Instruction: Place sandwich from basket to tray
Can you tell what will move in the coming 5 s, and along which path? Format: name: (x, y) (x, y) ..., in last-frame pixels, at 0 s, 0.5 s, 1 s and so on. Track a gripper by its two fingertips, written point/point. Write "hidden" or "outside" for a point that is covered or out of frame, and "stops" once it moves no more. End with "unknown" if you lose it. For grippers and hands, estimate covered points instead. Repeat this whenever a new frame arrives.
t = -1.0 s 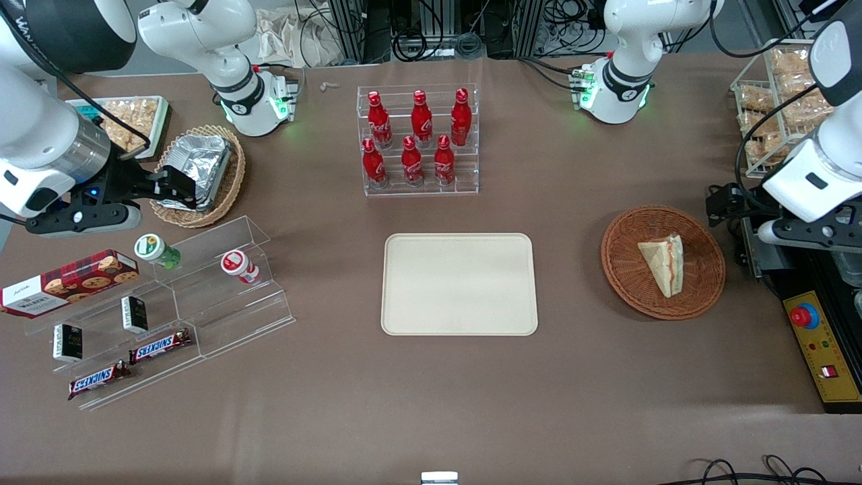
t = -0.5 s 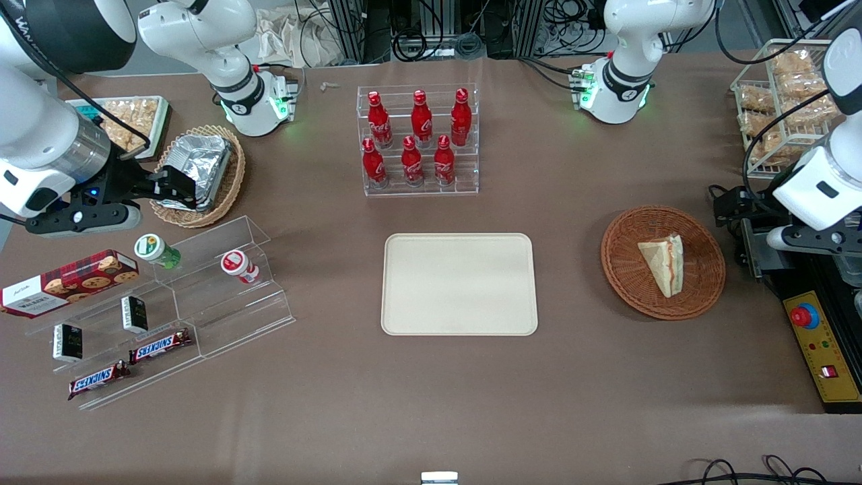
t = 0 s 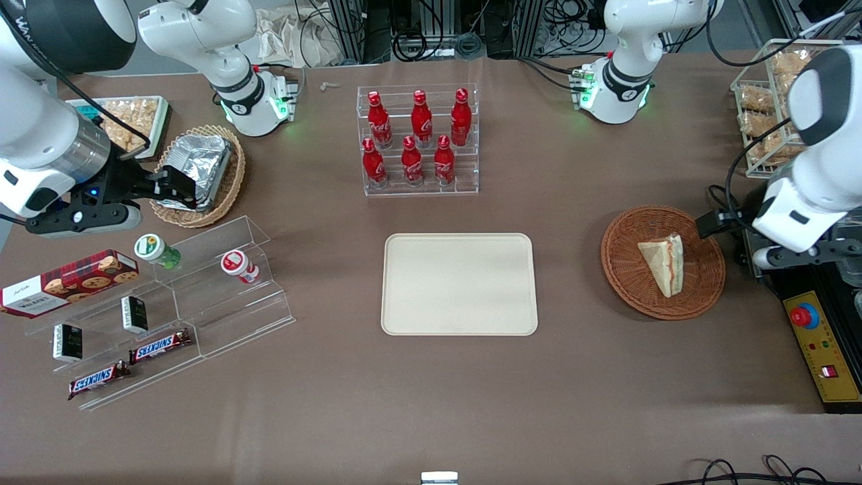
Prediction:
triangular wrapped sandwich: (664, 263) (664, 263) (664, 263) (664, 263) (668, 263) (685, 248) (725, 214) (636, 228) (554, 265) (522, 290) (517, 297)
gripper: (701, 234)/(751, 228) (664, 246)/(702, 233) (655, 250)/(688, 237) (651, 264)/(680, 251) (660, 265)/(673, 259) (679, 250)/(686, 247) (721, 211)/(731, 208) (635, 210)/(644, 208) (550, 245)/(558, 245) (522, 275)/(528, 275) (515, 286)/(525, 287)

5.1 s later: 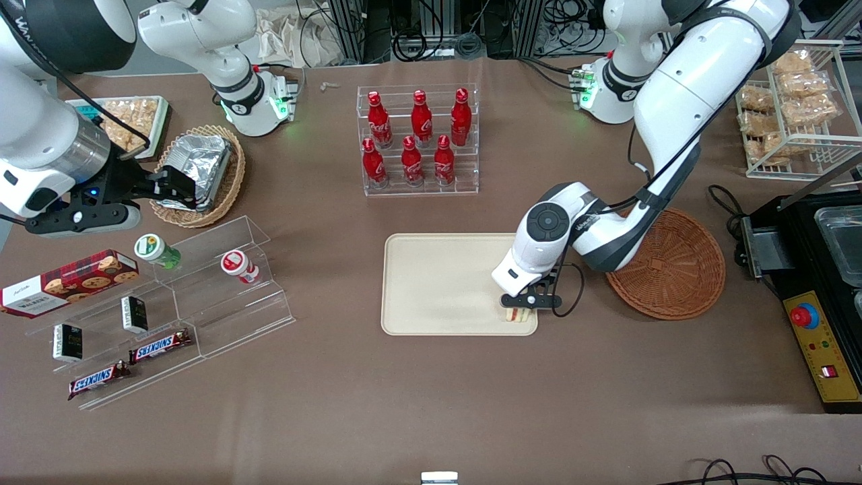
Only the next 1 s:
gripper: (512, 288)/(527, 288) (502, 298)/(539, 295) (536, 293)/(577, 281)

